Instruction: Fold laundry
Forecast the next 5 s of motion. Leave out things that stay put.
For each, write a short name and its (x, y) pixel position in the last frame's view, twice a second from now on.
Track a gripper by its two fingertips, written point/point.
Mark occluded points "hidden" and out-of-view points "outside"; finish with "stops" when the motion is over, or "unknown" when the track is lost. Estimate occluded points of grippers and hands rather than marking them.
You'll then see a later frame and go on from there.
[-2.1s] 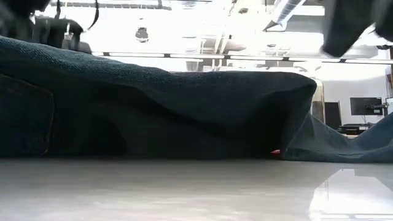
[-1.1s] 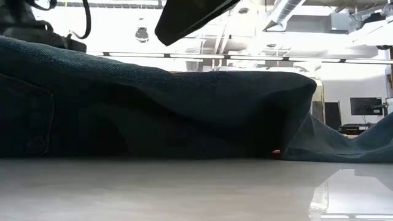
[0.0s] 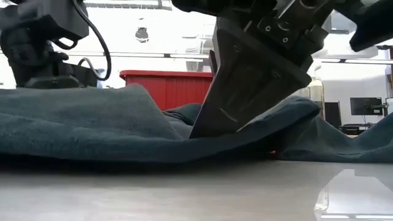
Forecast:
blue denim jeans: (184, 128) (189, 133) stops
robot's left gripper: (45, 153)/(45, 153) (50, 118)/(50, 118) (59, 93)/(59, 93) (34, 123)/(34, 123) (49, 115)/(49, 115) (147, 62)/(147, 62) (149, 105)/(149, 105) (142, 116)/(142, 116) (137, 116)/(137, 116) (133, 119)/(133, 119) (126, 144)/(126, 144)
robot's right gripper: (197, 152)/(198, 147) (211, 156)/(210, 150) (173, 73)/(176, 74) (172, 109)/(174, 109) (301, 166)/(287, 161) (318, 127)/(306, 122) (320, 114)/(299, 101) (377, 171)/(347, 149) (371, 179)/(369, 178) (367, 152)/(366, 152) (371, 90)/(365, 89)

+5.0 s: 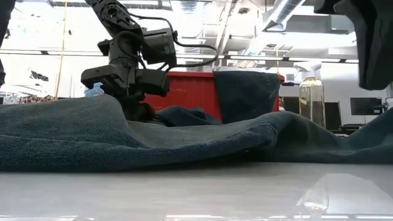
blue denim jeans: (189, 134) (189, 134) (189, 134) (193, 131) (195, 131) (198, 139) (200, 147) stops
robot's left gripper: (126, 144)/(126, 144) (128, 144)/(128, 144) (127, 145)/(127, 145) (126, 145)/(126, 145) (126, 146)/(126, 146) (127, 146)/(127, 146) (129, 139)/(129, 139) (159, 82)/(159, 82) (165, 29)/(165, 29) (166, 44)/(166, 44) (139, 91)/(139, 91)
robot's right gripper: (371, 90)/(365, 89) (354, 140)/(326, 121) (352, 158)/(343, 151) outside outside outside outside outside outside outside outside

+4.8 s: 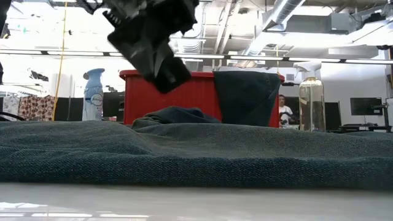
robot's left gripper: (150, 73)/(150, 73) (130, 103)/(130, 103) (131, 108)/(131, 108) (114, 117)/(114, 117) (117, 106)/(117, 106) (179, 12)/(179, 12) outside outside (146, 66)/(146, 66) (123, 113)/(123, 113) (114, 131)/(114, 131)
robot's right gripper: outside outside outside outside outside outside outside (259, 56)/(254, 56) (279, 100)/(272, 99) (280, 98)/(280, 98) (267, 72)/(267, 72)

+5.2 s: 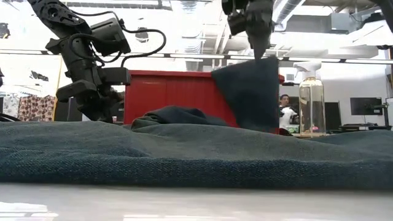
blue denim jeans: (201, 147) (202, 147) (202, 147) (202, 147) (202, 147) (210, 128) (208, 137) (206, 144) (204, 148) (202, 151) (202, 151)
robot's right gripper: (260, 60)/(260, 60) (260, 53)/(259, 54) (299, 94)/(292, 95) (303, 107)/(302, 107) (289, 80)/(289, 80) outside/(240, 1) (262, 60)/(263, 60) (267, 72)/(269, 72) (256, 49)/(260, 52) (283, 50)/(279, 51) (311, 88)/(303, 87)

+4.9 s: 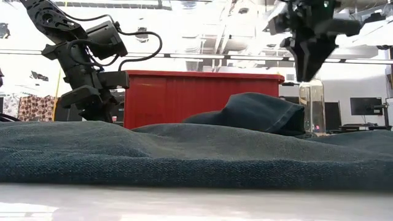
blue denim jeans: (202, 151) (202, 151) (201, 152) (201, 152) (201, 152) (201, 152) (201, 152) (200, 153) (199, 153) (205, 145) (207, 144)
robot's left gripper: (113, 137)/(113, 137) (114, 136)/(114, 136) (113, 137)/(113, 137) (112, 137)/(112, 137) (113, 137)/(113, 137) (113, 137)/(113, 137) (113, 137)/(113, 137) (113, 137)/(113, 137) (118, 134)/(118, 134) stops
robot's right gripper: (307, 83)/(300, 82) (309, 105)/(293, 101) (296, 119)/(294, 117) (303, 86)/(303, 86) (300, 91)/(300, 93) (281, 95)/(303, 106) (287, 109)/(306, 119) (277, 113)/(293, 124) (272, 112)/(273, 113) (253, 62)/(253, 63) (248, 26)/(248, 27)

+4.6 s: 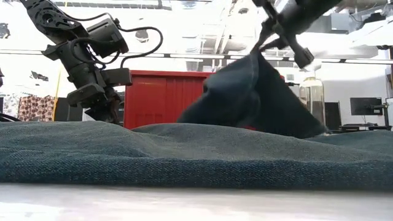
blue denim jeans: (206, 144) (208, 144) (210, 145) (212, 146) (212, 147) (212, 148) (207, 150) (204, 152) (204, 152) (218, 140) (219, 142)
robot's left gripper: (120, 133)/(120, 133) (120, 133)/(120, 133) (108, 141)/(108, 141) (106, 143)/(106, 143) (105, 143)/(105, 143) (113, 136)/(113, 136) (107, 138)/(107, 138) stops
robot's right gripper: (252, 53)/(252, 54) (252, 20)/(252, 21) (269, 48)/(270, 49) (312, 82)/(312, 82) (299, 84)/(303, 85) (280, 74)/(284, 75) (282, 74)/(286, 76) (295, 81)/(283, 78) (290, 106)/(283, 102) (296, 62)/(296, 62) (276, 49)/(276, 49)

